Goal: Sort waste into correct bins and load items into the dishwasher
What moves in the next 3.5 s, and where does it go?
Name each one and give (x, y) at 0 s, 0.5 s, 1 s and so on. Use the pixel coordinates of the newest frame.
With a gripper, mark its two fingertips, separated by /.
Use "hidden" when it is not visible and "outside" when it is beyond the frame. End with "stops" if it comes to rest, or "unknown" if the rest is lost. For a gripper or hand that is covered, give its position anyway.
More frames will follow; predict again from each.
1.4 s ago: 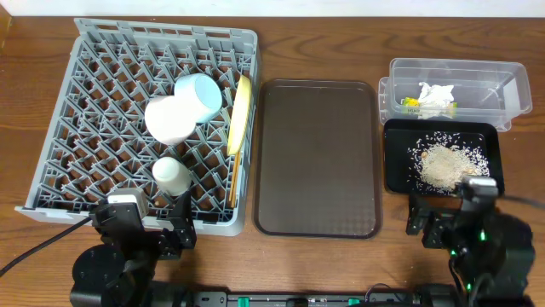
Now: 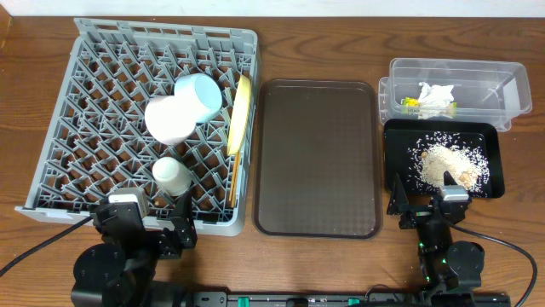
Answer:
robot's left gripper: (139, 195)/(188, 194) (139, 195)/(188, 194) (136, 204)/(182, 199) (144, 180)/(187, 175) (148, 175)/(191, 173) stops

